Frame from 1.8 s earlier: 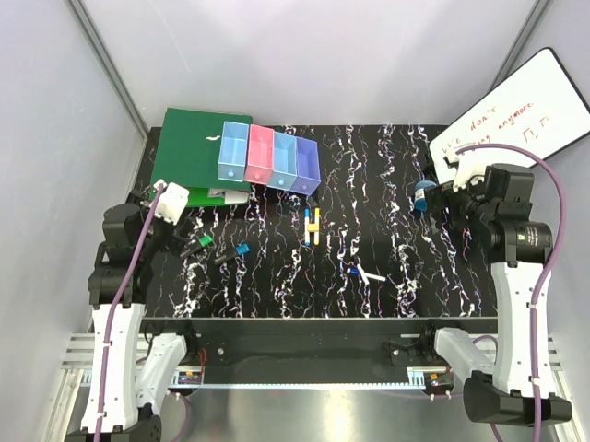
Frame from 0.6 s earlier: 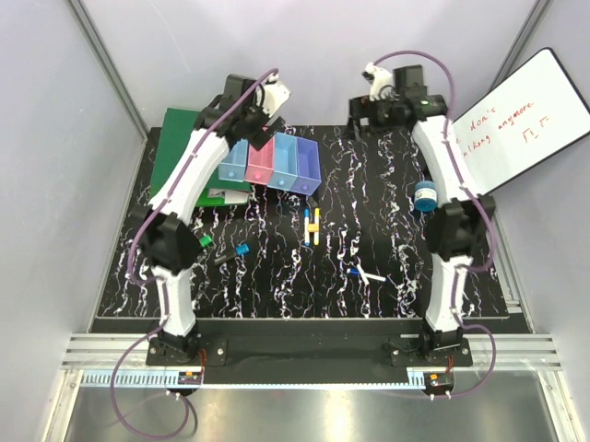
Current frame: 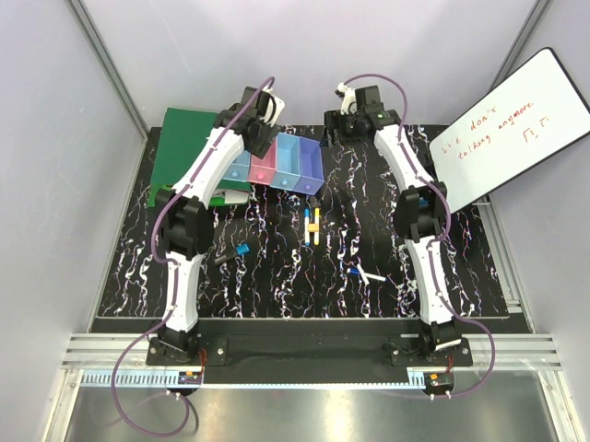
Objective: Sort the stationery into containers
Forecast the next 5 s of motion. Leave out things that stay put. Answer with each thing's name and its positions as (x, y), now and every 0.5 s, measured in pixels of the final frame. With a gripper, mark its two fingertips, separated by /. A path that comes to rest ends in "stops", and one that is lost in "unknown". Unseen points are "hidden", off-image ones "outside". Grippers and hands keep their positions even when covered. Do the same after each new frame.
light blue bin: (238, 153) (239, 153) (241, 154) (240, 153) (240, 151) (254, 152) (266, 151) (275, 156) (280, 163) (280, 168) (279, 179)
pink bin: (264, 157) (264, 157) (265, 157) (265, 157) (265, 156) (278, 156) (290, 153) (299, 156) (304, 163) (304, 168) (304, 176)
light blue bin: (287, 161) (288, 162) (289, 162) (288, 163) (289, 163) (301, 161) (315, 159) (325, 161) (329, 165) (329, 169) (328, 174)
purple bin: (310, 167) (311, 167) (312, 167) (312, 170) (312, 171) (325, 169) (339, 165) (349, 165) (354, 168) stops
robot's left gripper: (240, 142)/(258, 153) (241, 150)/(257, 160) (242, 150)/(255, 158) (248, 154)/(253, 157) (252, 153)/(254, 155) (265, 156)/(267, 157) (278, 153)/(281, 154) (289, 154)/(291, 155) (293, 168)/(296, 168) (293, 174)/(295, 175) (288, 182)/(297, 186)
robot's right gripper: (320, 146)/(338, 143) (296, 152)/(313, 147) (289, 159)/(305, 154) (292, 163)/(303, 159) (297, 162)/(302, 161) (309, 163)/(315, 161) (326, 155)/(331, 153) (336, 152)/(341, 150) (341, 162)/(345, 160) (338, 164)/(342, 162) (335, 167)/(338, 165)

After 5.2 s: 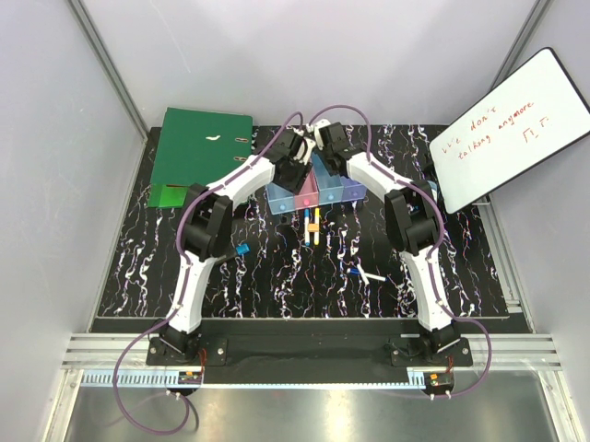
purple bin: (350, 172) (348, 173) (348, 179) (351, 183) stops
robot's left gripper: (287, 187)/(299, 193) (285, 189)/(296, 195) (284, 188)/(293, 194) (286, 188)/(294, 194) (285, 186)/(296, 194) (284, 186)/(296, 195) (284, 175)/(297, 184) (272, 157)/(288, 166) (253, 120)/(253, 120) (263, 149)/(264, 149) (257, 148)/(257, 148)
robot's right gripper: (333, 169)/(337, 166) (332, 169)/(332, 169) (334, 174)/(334, 174) (337, 177)/(337, 177) (336, 179)/(342, 177) (337, 179)/(344, 175) (333, 166)/(342, 162) (329, 148)/(340, 142) (328, 151)/(338, 145) stops

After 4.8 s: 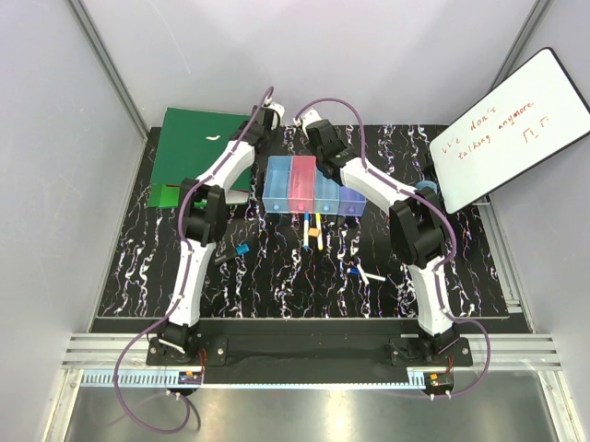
dark green ring binder: (202, 150) (198, 150) (193, 149) (189, 148) (185, 148) (181, 147) (176, 147) stops
bright green folder: (194, 182) (189, 182) (185, 181) (181, 180) (177, 180) (172, 179) (168, 178) stops
robot's left gripper: (259, 148)/(259, 148) (255, 156)/(255, 156) (247, 164)/(247, 164) (221, 157)/(221, 157) (221, 155)/(222, 156) (221, 148)/(221, 148) (221, 149)/(221, 149) (225, 148)/(225, 148) (227, 136)/(242, 148) (219, 137)/(245, 155) (219, 144)/(246, 161)
robot's right gripper: (330, 153)/(340, 147) (331, 153)/(340, 146) (331, 151)/(340, 145) (331, 149)/(340, 143) (328, 150)/(337, 144) (326, 152)/(334, 146) (325, 153)/(333, 147) (329, 157)/(338, 150) (325, 175)/(339, 159) (325, 221)/(330, 199) (318, 241)/(320, 217)

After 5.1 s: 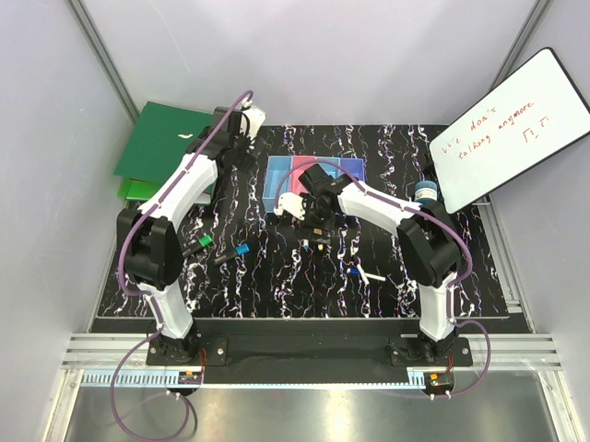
small orange eraser: (316, 231) (315, 230) hidden hidden hidden hidden hidden hidden hidden hidden (353, 181)
robot's right gripper: (318, 243)/(320, 219) (313, 240)/(315, 221) (310, 238)/(313, 223) (312, 235)/(313, 228) (313, 231)/(313, 231) (315, 221)/(315, 221) (330, 163)/(330, 163) (349, 150)/(349, 150) (358, 156)/(358, 156) (356, 162)/(356, 162) (348, 170)/(348, 170)

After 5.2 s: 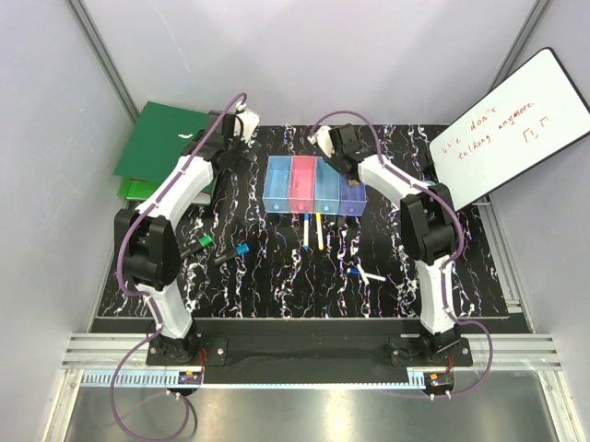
robot's left gripper: (214, 148)/(241, 164) (215, 150)/(242, 167) (216, 153)/(243, 169) (216, 148)/(242, 166) (216, 144)/(242, 162) (216, 142)/(242, 161) (216, 142)/(242, 161) (215, 140)/(241, 159) (217, 139)/(242, 158) (218, 140)/(243, 159) (229, 161)/(253, 181)
robot's right gripper: (349, 170)/(356, 163) (386, 162)/(409, 153) (412, 183)/(438, 180) (416, 195)/(441, 196) (410, 202)/(433, 204) (410, 196)/(433, 199) (411, 189)/(437, 189) (407, 188)/(433, 186) (405, 193)/(430, 191) (407, 200)/(429, 197) (403, 191)/(425, 180)

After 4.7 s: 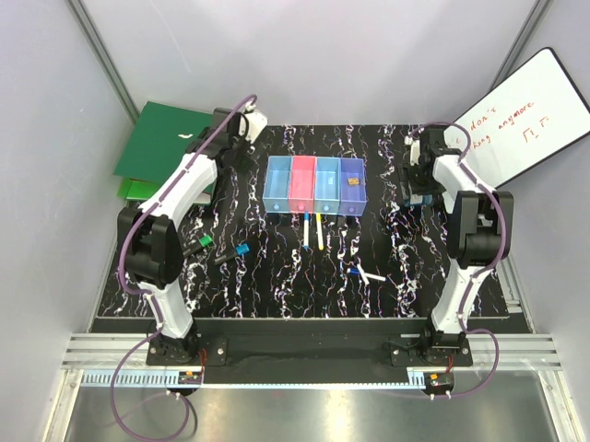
blue jar with white label: (419, 197) hidden hidden hidden (362, 158) (363, 156) (361, 157) (360, 157) (361, 155) (364, 154) (367, 156)
robot's left gripper: (219, 144)/(245, 164) (238, 162)/(261, 182) (288, 147)/(304, 162) (322, 155)/(334, 164) (335, 145)/(344, 151) (353, 151)/(356, 158) (354, 170)/(353, 176) (353, 170)/(352, 177) (354, 165)/(354, 170) stops
robot's right gripper: (407, 200)/(428, 196) (403, 187)/(424, 174) (376, 184)/(391, 160) (358, 178)/(370, 153) (355, 178)/(366, 153) (356, 176)/(368, 151) (356, 175)/(368, 150) (355, 175)/(367, 150) (355, 173)/(368, 148) (355, 174)/(369, 147) (353, 185)/(372, 154)

